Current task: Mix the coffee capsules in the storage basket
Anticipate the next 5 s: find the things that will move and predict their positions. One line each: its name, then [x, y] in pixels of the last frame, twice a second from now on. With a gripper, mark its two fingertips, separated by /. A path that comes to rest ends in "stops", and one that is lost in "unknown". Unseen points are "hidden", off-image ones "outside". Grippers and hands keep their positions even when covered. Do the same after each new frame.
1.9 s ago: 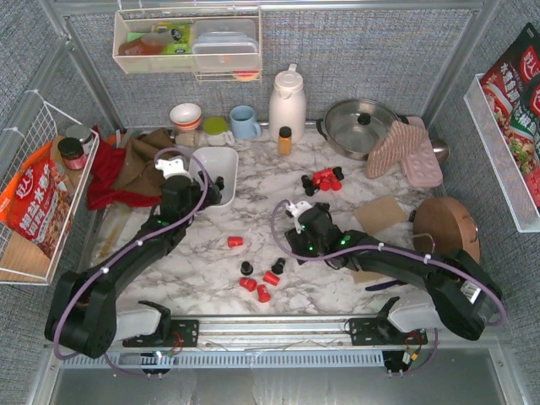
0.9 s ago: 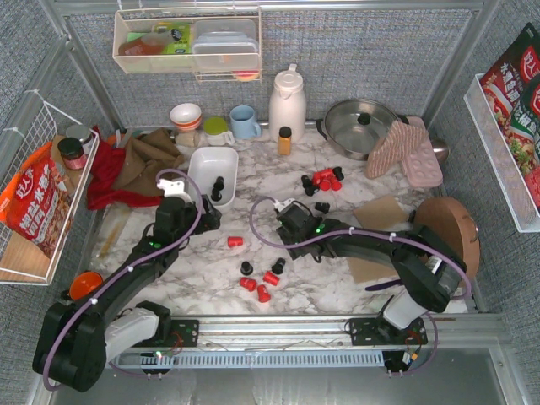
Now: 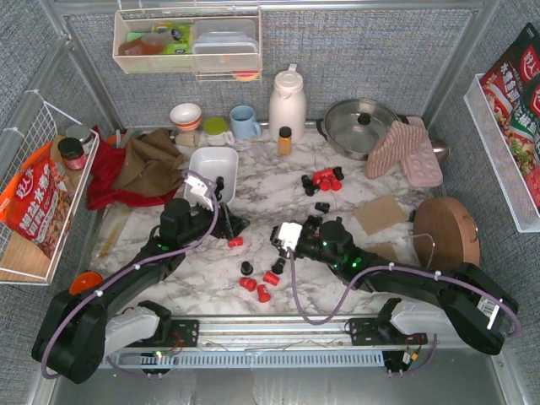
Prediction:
black coffee capsule: [278, 266] [278, 266] [278, 266] [278, 266] [278, 266] hidden hidden [278, 256] [278, 243] [280, 235] hidden
robot's left gripper: [234, 215]/[250, 221] [259, 222]/[270, 233] [270, 225]/[278, 235] [273, 221]/[278, 226] [215, 188]/[225, 186] [201, 190]/[221, 185] [202, 198]/[222, 195] [217, 202]/[235, 203] [254, 215]/[266, 221] [275, 226]/[284, 234] [282, 230]/[287, 235]
robot's right gripper: [271, 241]/[276, 227] [269, 241]/[273, 226] [268, 241]/[273, 226] [268, 243]/[277, 217] [273, 244]/[287, 225] [278, 275]/[287, 259] [273, 272]/[281, 257] [278, 267]/[283, 256] [275, 249]/[280, 236] [277, 242]/[282, 228] [276, 242]/[282, 228]

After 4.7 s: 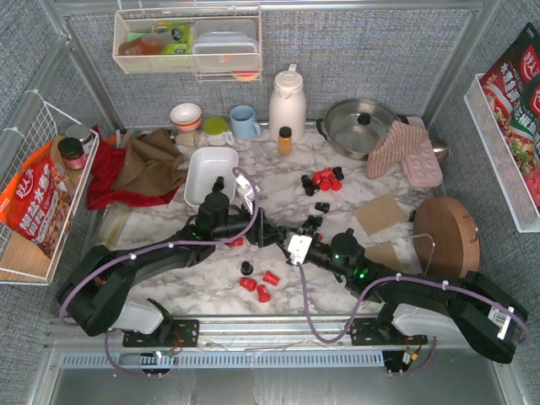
black coffee capsule: [281, 233] hidden hidden [196, 222] [192, 232] [192, 232] [192, 232] [192, 232] hidden hidden [197, 191]
robot's left gripper: [279, 229]/[287, 236] [276, 219]/[281, 222] [211, 187]/[224, 185] [199, 187]/[217, 184] [174, 212]/[198, 202] [171, 239]/[192, 220] [183, 233]/[195, 217] [187, 237]/[194, 227] [179, 219]/[185, 211] [190, 183]/[201, 173] [187, 183]/[210, 171]
robot's right gripper: [276, 241]/[282, 228] [276, 241]/[284, 222] [279, 267]/[284, 247] [273, 287]/[275, 271] [272, 284]/[274, 268] [278, 282]/[280, 266] [278, 280]/[281, 264] [279, 280]/[281, 264] [279, 279]/[282, 263] [281, 279]/[284, 262] [271, 281]/[274, 265]

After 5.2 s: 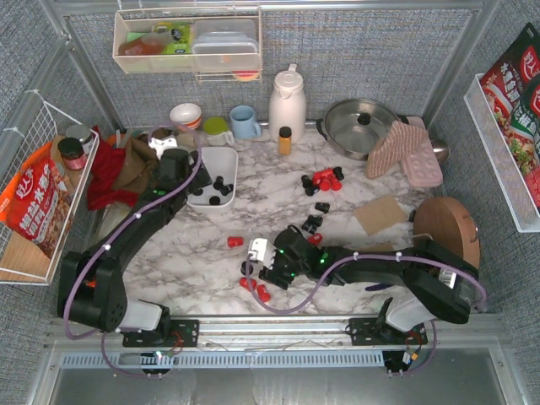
red coffee capsule: hidden hidden hidden [276, 237] [278, 235] [282, 233] [283, 232] [278, 221] hidden [202, 201] [200, 201]
robot's left gripper: [180, 184]/[206, 173] [178, 187]/[206, 181] [185, 178]/[212, 174] [223, 184]/[241, 184] [266, 208]/[276, 218] [277, 220]/[284, 231] [280, 225]/[287, 236] [279, 222]/[282, 227] [221, 186]/[231, 187] [196, 186]/[214, 183] [192, 185]/[216, 179]
robot's right gripper: [266, 281]/[269, 266] [266, 282]/[268, 269] [268, 278]/[269, 273] [272, 251]/[275, 243] [278, 240]/[281, 232] [280, 237]/[283, 229] [279, 237]/[283, 229] [276, 240]/[284, 223] [267, 236]/[276, 224] [257, 265]/[267, 256] [257, 289]/[268, 279]

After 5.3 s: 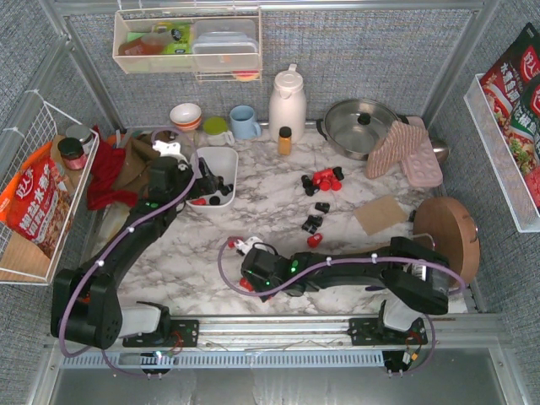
red coffee capsule: hidden hidden hidden [274, 240] [278, 234] [286, 226] [284, 230] [282, 227] [272, 214] [216, 179] [214, 191]
robot's left gripper: [192, 184]/[217, 178] [191, 182]/[216, 176] [200, 182]/[224, 177] [226, 186]/[246, 186] [263, 203]/[274, 210] [276, 218]/[283, 226] [278, 221]/[286, 229] [283, 227]/[288, 233] [275, 216]/[278, 218] [208, 178]/[213, 177] [192, 179]/[210, 175]
robot's right gripper: [257, 291]/[267, 281] [260, 293]/[269, 285] [265, 288]/[270, 279] [267, 243]/[271, 234] [273, 238]/[278, 228] [282, 229]/[287, 220] [278, 234]/[283, 225] [279, 233]/[283, 224] [276, 235]/[290, 213] [260, 237]/[271, 222] [236, 267]/[244, 254]

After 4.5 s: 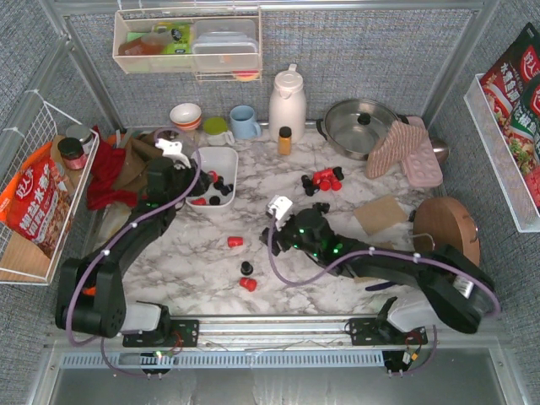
red coffee capsule: [212, 176] [215, 192] stops
black coffee capsule: [246, 268] hidden hidden hidden hidden [274, 238] [276, 228] [266, 231] [258, 225] [250, 209] [203, 186]
robot's left gripper: [207, 178]/[213, 177] [192, 179]/[210, 175] [185, 177]/[209, 171] [184, 177]/[208, 170] [189, 185]/[207, 174] [226, 188]/[247, 192] [254, 217]/[268, 243] [261, 221]/[272, 248] [263, 225]/[269, 238] [226, 191]/[237, 197] [191, 182]/[202, 182]
robot's right gripper: [259, 237]/[271, 222] [236, 267]/[244, 254] [242, 271]/[249, 259] [245, 266]/[247, 261] [252, 263]/[256, 257] [277, 235]/[281, 230] [279, 225]/[284, 221] [259, 235]/[263, 231] [259, 234]/[263, 229] [275, 231]/[284, 221] [240, 280]/[244, 265]

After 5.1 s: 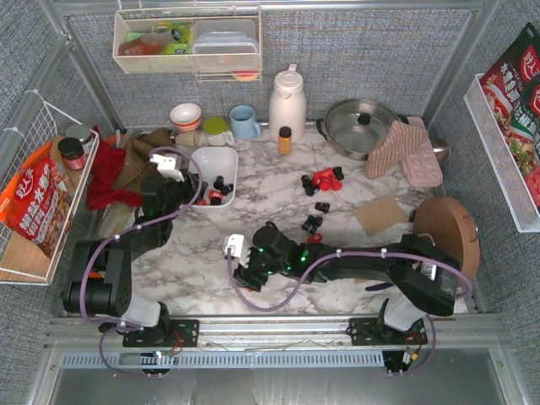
black coffee capsule: [203, 186] [208, 198] [209, 199] [209, 199] [209, 199] hidden hidden hidden hidden hidden hidden
red coffee capsule: [248, 283] hidden hidden hidden hidden hidden hidden [289, 232] [291, 234] [291, 233] [266, 208]
robot's left gripper: [197, 182]/[208, 183] [196, 178]/[217, 179] [190, 168]/[214, 170] [192, 167]/[219, 171] [188, 167]/[215, 168] [209, 172]/[233, 177] [249, 190]/[268, 207] [273, 208]/[284, 224] [285, 220]/[293, 234] [294, 232]/[294, 232] [277, 216]/[280, 219]
robot's right gripper: [236, 284]/[239, 268] [238, 288]/[240, 270] [247, 287]/[248, 269] [250, 287]/[249, 271] [251, 286]/[251, 274] [267, 268]/[269, 256] [283, 242]/[289, 232] [287, 237]/[294, 227] [285, 238]/[292, 228] [289, 238]/[296, 228] [289, 233]/[306, 215]

